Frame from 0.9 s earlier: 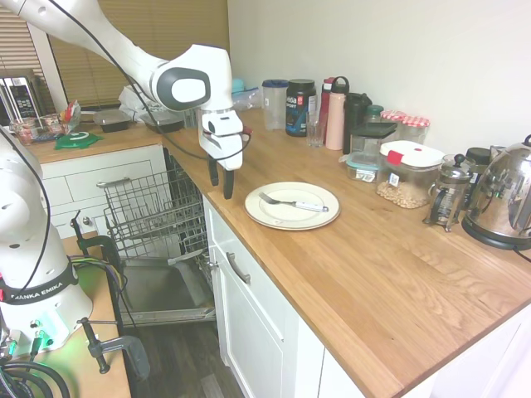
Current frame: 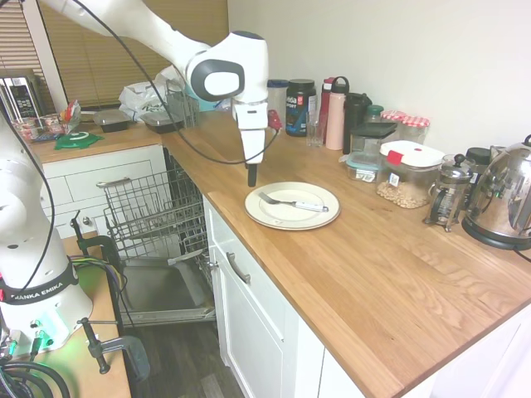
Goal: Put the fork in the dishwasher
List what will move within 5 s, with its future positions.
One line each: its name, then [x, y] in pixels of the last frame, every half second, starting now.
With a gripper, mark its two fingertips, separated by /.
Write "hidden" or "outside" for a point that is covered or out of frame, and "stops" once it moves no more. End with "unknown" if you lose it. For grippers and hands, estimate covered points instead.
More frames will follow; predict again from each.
fork with white handle: [295, 203] [295, 203] [295, 203] [295, 203] [295, 203] [296, 201] [285, 176] [211, 139] [133, 138] [135, 150] [134, 162]
robot gripper: [251, 187]/[253, 173] [272, 199]/[277, 185] [292, 211]/[300, 197] [294, 211]/[301, 200] [295, 209]/[299, 204] [297, 207]/[299, 202] [289, 180]/[290, 176] [215, 140]/[216, 137] [138, 139]/[138, 136] [139, 151]/[140, 148] [138, 162]/[140, 159]

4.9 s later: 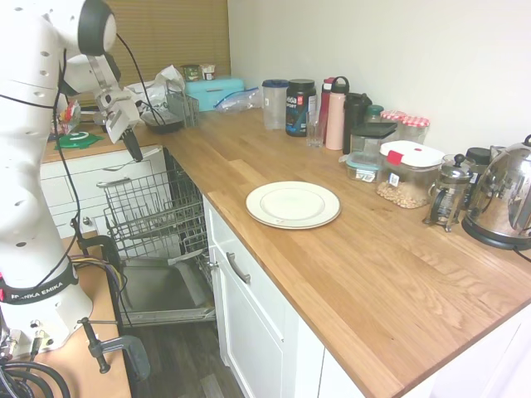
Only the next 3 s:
fork with white handle: [134, 161] [137, 167] [140, 174] [144, 180] [148, 184] [152, 187] [155, 190]
robot gripper: [138, 161]/[139, 158] [141, 168]/[143, 165] [145, 175]/[146, 172] [148, 182]/[149, 178] [152, 185]/[153, 182] [156, 188]/[157, 185] [159, 191]/[160, 187]

